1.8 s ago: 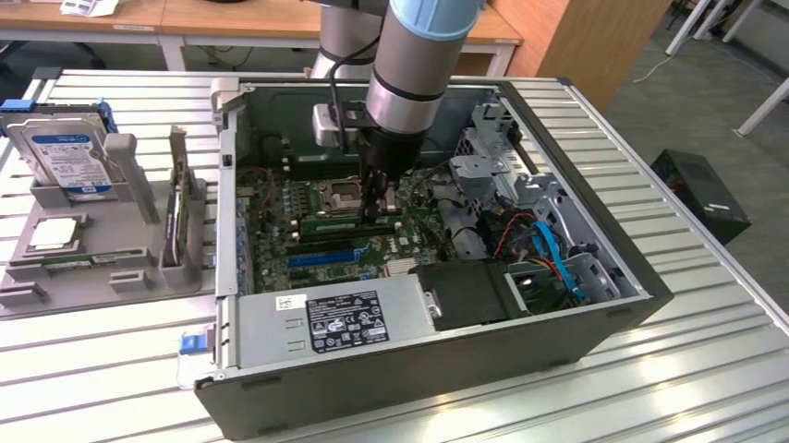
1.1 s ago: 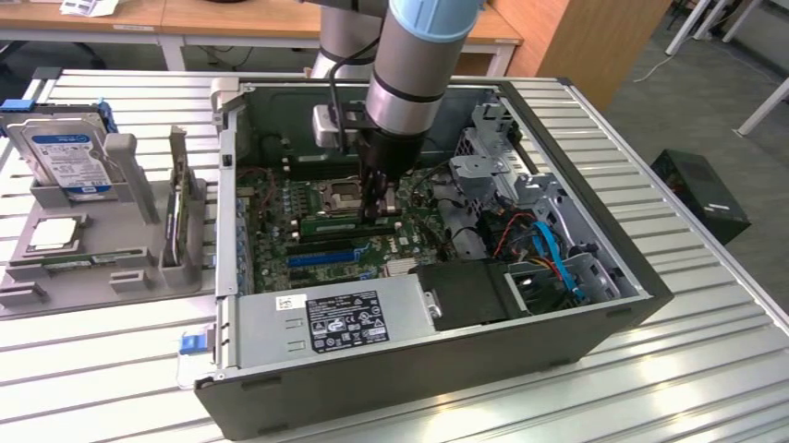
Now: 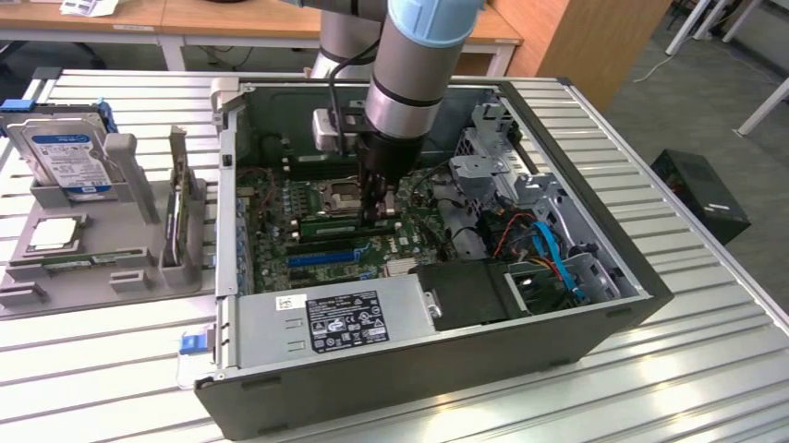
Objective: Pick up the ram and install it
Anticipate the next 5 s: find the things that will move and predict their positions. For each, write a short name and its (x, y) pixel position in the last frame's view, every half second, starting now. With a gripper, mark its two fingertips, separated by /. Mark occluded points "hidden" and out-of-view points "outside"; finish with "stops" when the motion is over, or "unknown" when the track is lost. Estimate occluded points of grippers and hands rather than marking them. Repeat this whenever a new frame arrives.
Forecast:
black robot gripper: (366, 226)/(365, 221) (366, 227)/(365, 222) (366, 227)/(365, 222) (367, 226)/(365, 221) (367, 225)/(366, 221) (367, 225)/(366, 220) (368, 221)/(367, 216) (369, 214)/(367, 209) (370, 206)/(369, 201) (372, 198)/(371, 193) (374, 190)/(372, 185)

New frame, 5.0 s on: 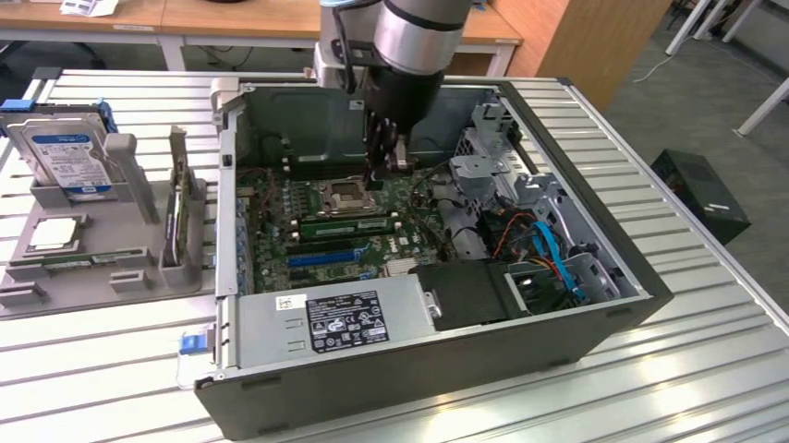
black robot gripper: (374, 190)/(372, 185) (375, 183)/(373, 178) (376, 177)/(374, 172) (376, 172)/(375, 167) stops

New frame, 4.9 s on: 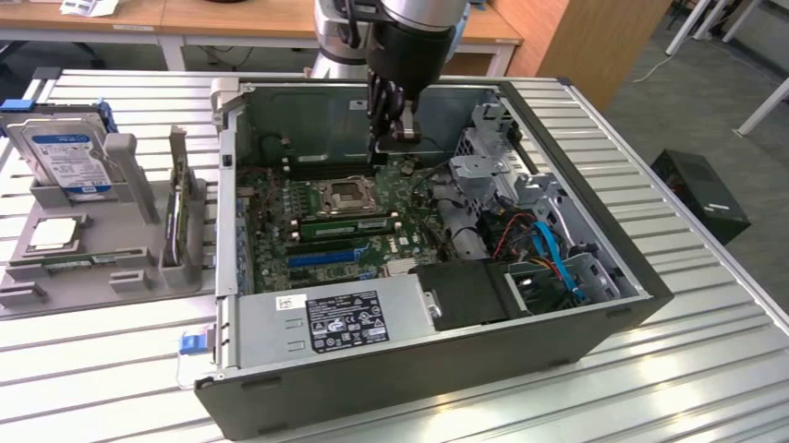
black robot gripper: (377, 166)/(376, 161) (383, 165)/(382, 160) (391, 164)/(390, 159) (400, 163)/(398, 158) (405, 162)/(403, 158) (405, 162)/(404, 158) (406, 162)/(404, 158) (405, 163)/(404, 158) (405, 163)/(403, 159) (403, 167)/(402, 162) (402, 171)/(401, 166)

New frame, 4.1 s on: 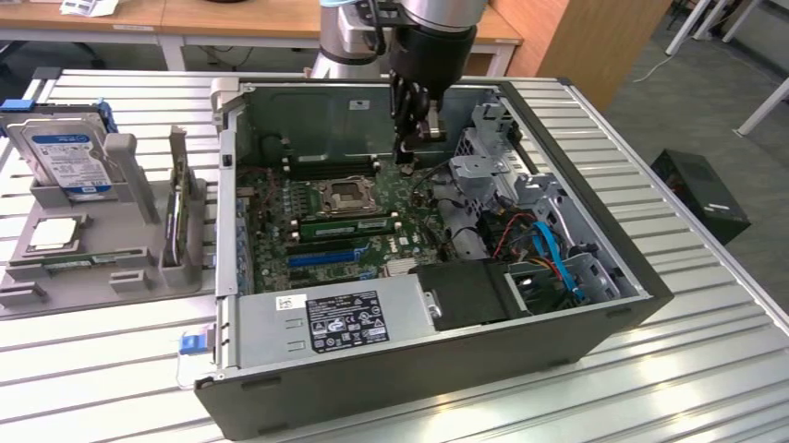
black robot gripper: (404, 164)/(403, 159) (403, 167)/(402, 163) (402, 171)/(401, 166) (401, 175)/(400, 170) (400, 179)/(398, 174) (399, 184)/(397, 179) (397, 189)/(396, 184) (396, 194)/(395, 189) (394, 199)/(393, 194) (394, 205)/(392, 200) (393, 210)/(391, 206)

